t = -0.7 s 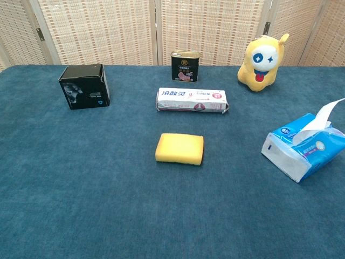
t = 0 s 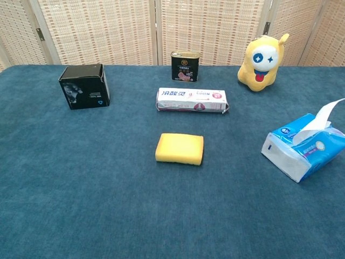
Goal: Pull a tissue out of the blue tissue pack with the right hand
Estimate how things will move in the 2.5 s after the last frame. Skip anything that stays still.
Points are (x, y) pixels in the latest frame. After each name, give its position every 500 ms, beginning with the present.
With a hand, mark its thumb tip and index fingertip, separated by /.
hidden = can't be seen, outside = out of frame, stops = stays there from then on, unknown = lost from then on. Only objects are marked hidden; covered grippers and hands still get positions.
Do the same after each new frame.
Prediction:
white tissue: (318, 123) (318, 124) (323, 127) (331, 130) (333, 188) (330, 215)
right robot hand: outside (336, 134)/(320, 98) (339, 126)/(341, 118) outside outside (344, 138)/(326, 97)

